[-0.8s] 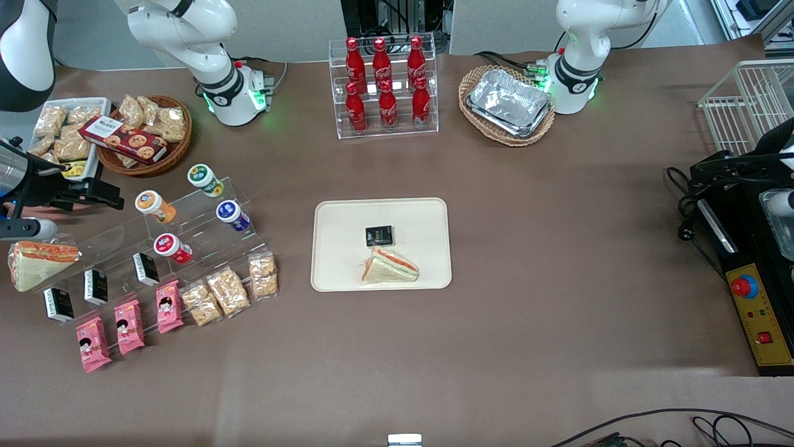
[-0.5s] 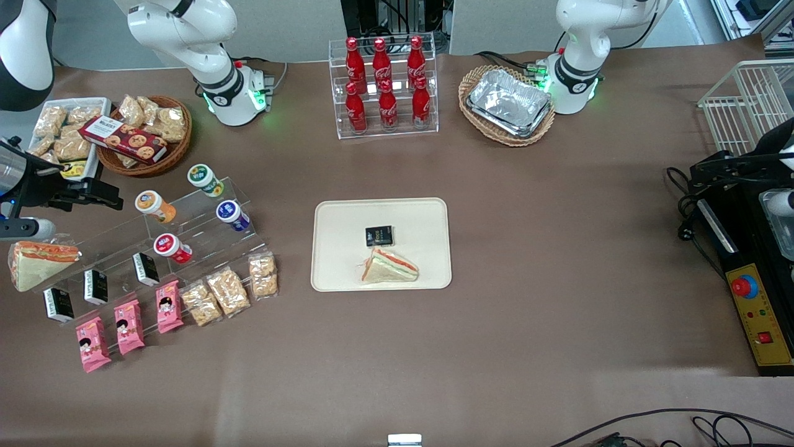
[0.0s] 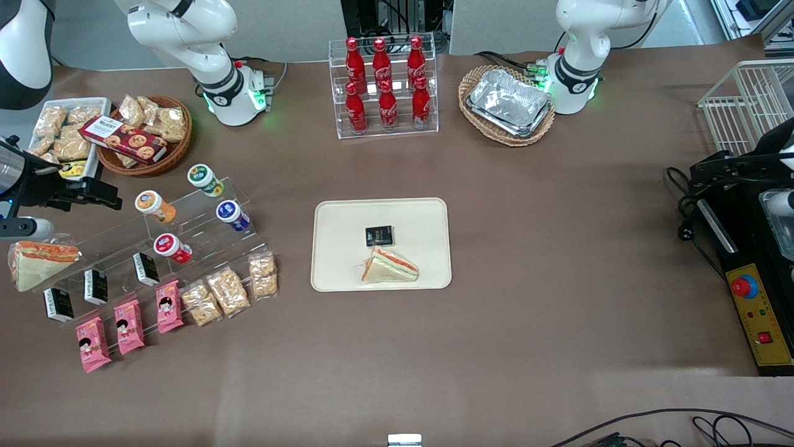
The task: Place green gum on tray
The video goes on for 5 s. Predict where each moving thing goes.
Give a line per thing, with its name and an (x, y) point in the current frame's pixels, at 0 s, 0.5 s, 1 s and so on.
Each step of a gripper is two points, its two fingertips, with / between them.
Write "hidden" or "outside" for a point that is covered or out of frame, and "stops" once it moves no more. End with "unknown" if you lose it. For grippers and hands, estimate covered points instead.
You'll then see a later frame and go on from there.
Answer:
green gum bottle: (205, 180) (205, 180) (205, 180) (205, 180) (205, 180) (205, 180) (205, 180) (205, 180) (201, 185) (166, 184) (196, 182)
gripper: (75, 207)/(120, 205) (76, 185)/(121, 182) (108, 173)/(149, 171) (144, 172)/(182, 170) (160, 175)/(196, 173) (181, 180)/(216, 179) (185, 182)/(218, 181) (194, 183)/(215, 183) (189, 187)/(211, 185) (148, 183)/(172, 181) (118, 177)/(144, 174)

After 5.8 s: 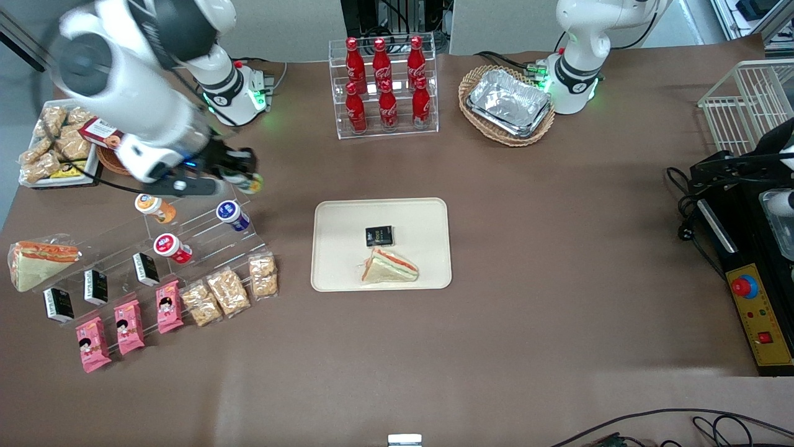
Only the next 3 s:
green gum bottle: (246, 180) (295, 199) (328, 212) (337, 217) stops
gripper: (226, 176)/(252, 175) (280, 197)/(302, 197) (315, 209)/(336, 209) (329, 220)/(349, 219) (319, 223)/(350, 222) (261, 225)/(296, 224) (183, 215)/(221, 211)

